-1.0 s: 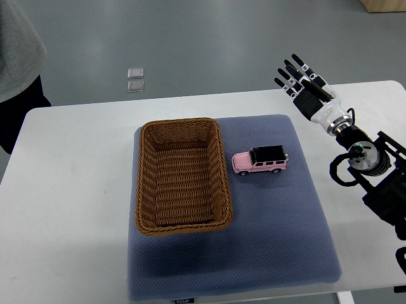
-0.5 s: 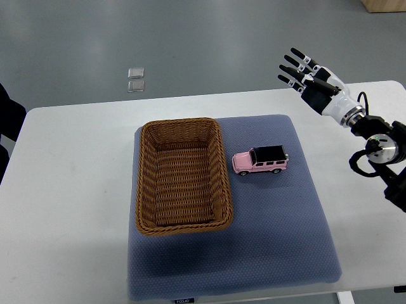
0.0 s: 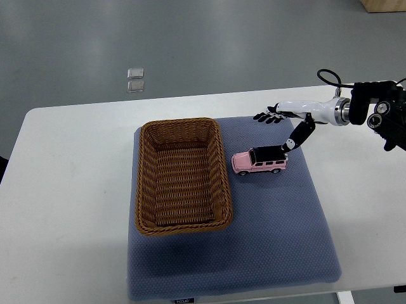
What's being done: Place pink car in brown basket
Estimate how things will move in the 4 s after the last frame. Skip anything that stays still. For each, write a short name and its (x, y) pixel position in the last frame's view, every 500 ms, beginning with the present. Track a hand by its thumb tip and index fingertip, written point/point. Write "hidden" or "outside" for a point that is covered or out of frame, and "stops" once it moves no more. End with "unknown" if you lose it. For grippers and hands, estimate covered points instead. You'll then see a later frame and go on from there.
pink toy car: (260, 160) (260, 160) (260, 160) (262, 157) (266, 124) (204, 126) (181, 154) (180, 167) (180, 169)
white and black robot hand: (282, 151)/(258, 120) (275, 168)/(256, 136) (272, 175)/(253, 143) (274, 166)/(261, 142) (279, 130)/(266, 106) (218, 131)/(204, 107) (195, 159)/(180, 135) (199, 133)/(182, 96) (273, 78)/(264, 42)

